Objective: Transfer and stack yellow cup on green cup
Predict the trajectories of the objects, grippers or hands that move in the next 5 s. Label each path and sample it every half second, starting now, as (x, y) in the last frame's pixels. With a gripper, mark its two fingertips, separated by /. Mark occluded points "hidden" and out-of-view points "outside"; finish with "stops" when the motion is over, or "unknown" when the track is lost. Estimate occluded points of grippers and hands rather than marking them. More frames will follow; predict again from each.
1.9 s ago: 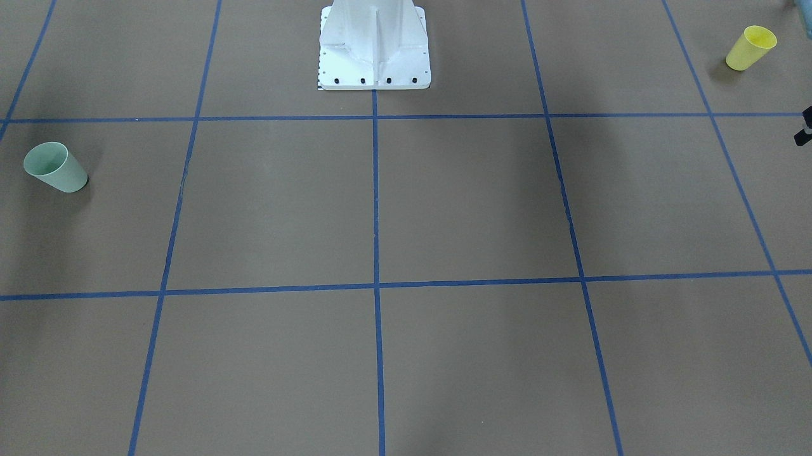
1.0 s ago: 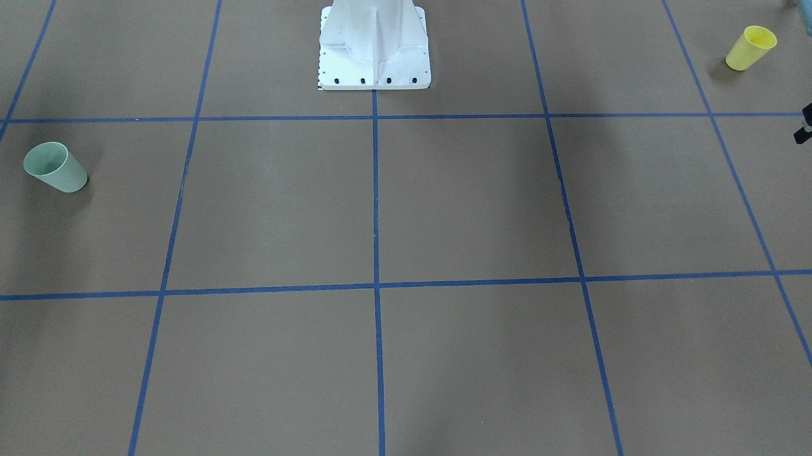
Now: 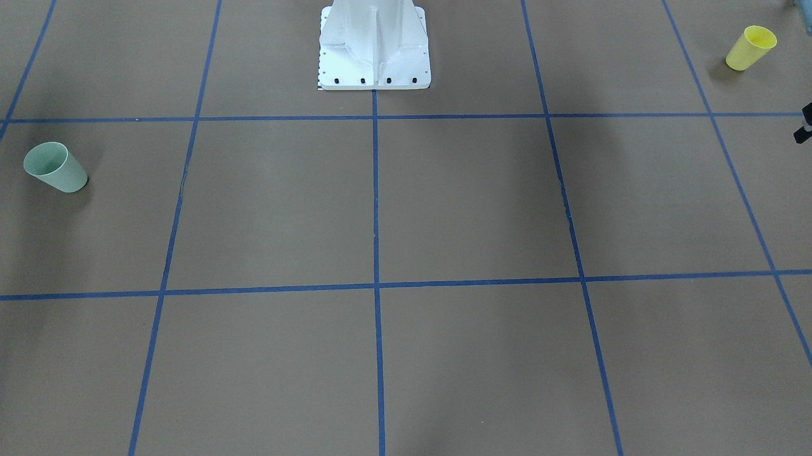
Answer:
robot's left gripper: outside/(799, 141) outside/(800, 140) outside/(791, 136) (800, 152)/(758, 167) (775, 158)/(749, 190) (761, 130)/(750, 169) (754, 90)/(762, 128) (743, 72)/(763, 104) (724, 52)/(745, 81) (726, 51)/(747, 79) (728, 48)/(749, 75)

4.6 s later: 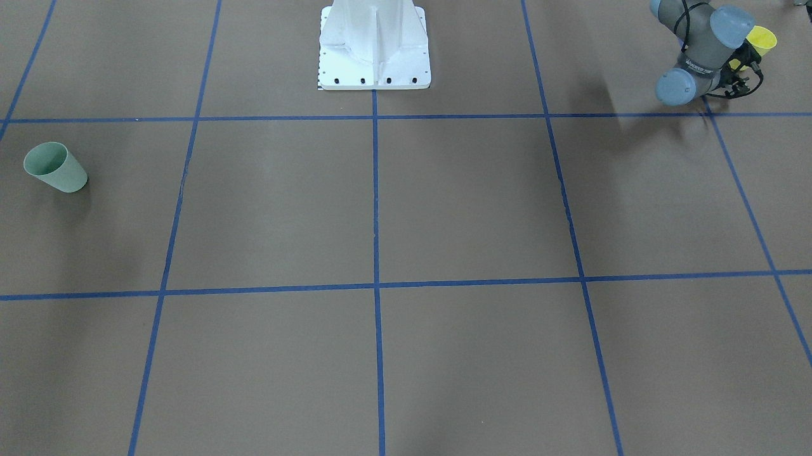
yellow cup: (751, 47) (752, 47) (753, 47) (751, 44) (753, 39) (774, 24) (782, 15) (785, 14) (783, 42) (778, 85) (760, 138)
robot's left gripper: (725, 52)/(745, 79) (732, 46)/(754, 72) (733, 44)/(755, 70) (733, 43)/(755, 67) (731, 41)/(748, 60) (754, 28)/(770, 45) (759, 12)/(771, 33) (764, 8)/(774, 31) (754, 37)/(763, 61) (760, 83)/(764, 109) (744, 141)/(738, 168)

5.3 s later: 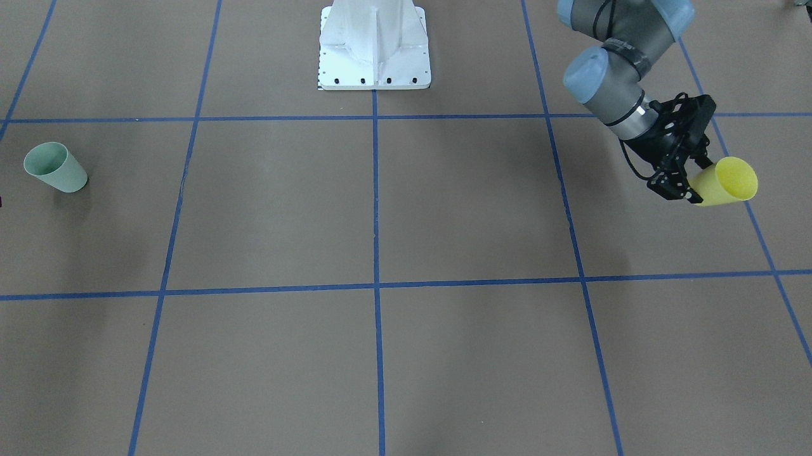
yellow cup: (723, 182) (616, 214) (513, 245) (452, 260) (378, 250) (337, 233) (321, 217) (317, 205) (314, 198) stops
robot's left gripper: (714, 173)/(700, 200) (614, 207)/(588, 227) (514, 246)/(479, 255) (431, 268)/(396, 265) (377, 253)/(344, 241) (350, 237)/(320, 220) (343, 227)/(314, 209) (335, 211)/(308, 193) stops
robot's right gripper: (4, 202)/outside (24, 198)/outside (54, 200)/outside (67, 199)/(12, 228) (104, 195)/(52, 227) (197, 211)/(145, 237) (259, 237)/(209, 255) (289, 229)/(240, 244) (298, 223)/(250, 237) (308, 211)/(262, 226) (303, 205)/(264, 218)

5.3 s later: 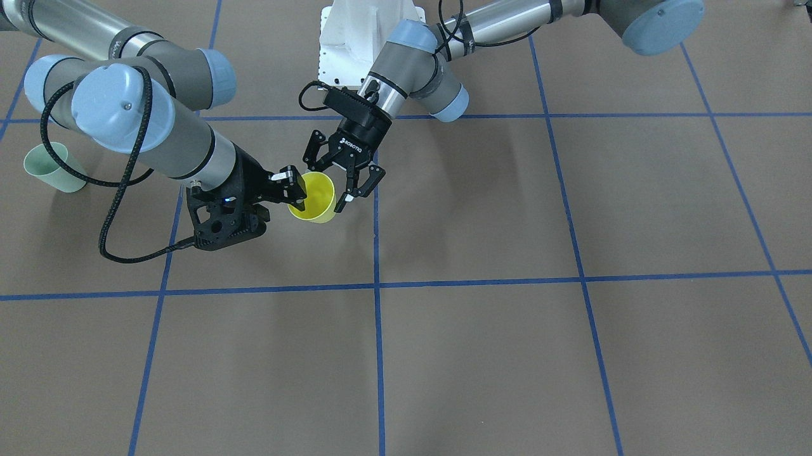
yellow cup: (313, 198) (315, 196) (316, 195) (290, 194) (192, 193) (93, 192) (34, 177) (20, 157) (21, 148) (25, 147) (29, 147)
robot's left gripper: (334, 210)/(307, 192) (334, 209)/(306, 192) (334, 208)/(304, 189) (339, 206)/(299, 180) (342, 211)/(301, 186) (385, 258)/(339, 237) (487, 322)/(438, 311) (611, 344)/(560, 341) (694, 326)/(643, 327) (701, 321)/(650, 323) (701, 321)/(650, 322)
robot's right gripper: (302, 204)/(272, 214) (300, 202)/(284, 208) (296, 201)/(294, 202) (280, 205)/(278, 205) (173, 222)/(171, 222) (61, 210)/(59, 210) outside outside outside (2, 145)/outside (7, 144)/(5, 144)

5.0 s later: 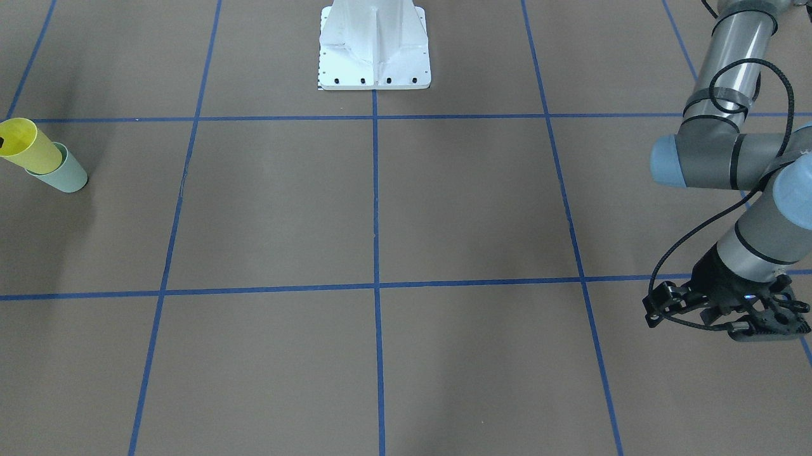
yellow cup: (29, 147) (38, 153) (46, 158) stops
robot's left gripper: (701, 321)/(650, 322) (703, 321)/(652, 322) (733, 313)/(681, 311) (793, 270)/(744, 262) outside/(778, 200) outside outside outside stops
robot's right gripper: (7, 144)/(5, 145) (19, 145)/(7, 148) (32, 144)/outside (25, 187)/outside outside outside outside outside outside stops

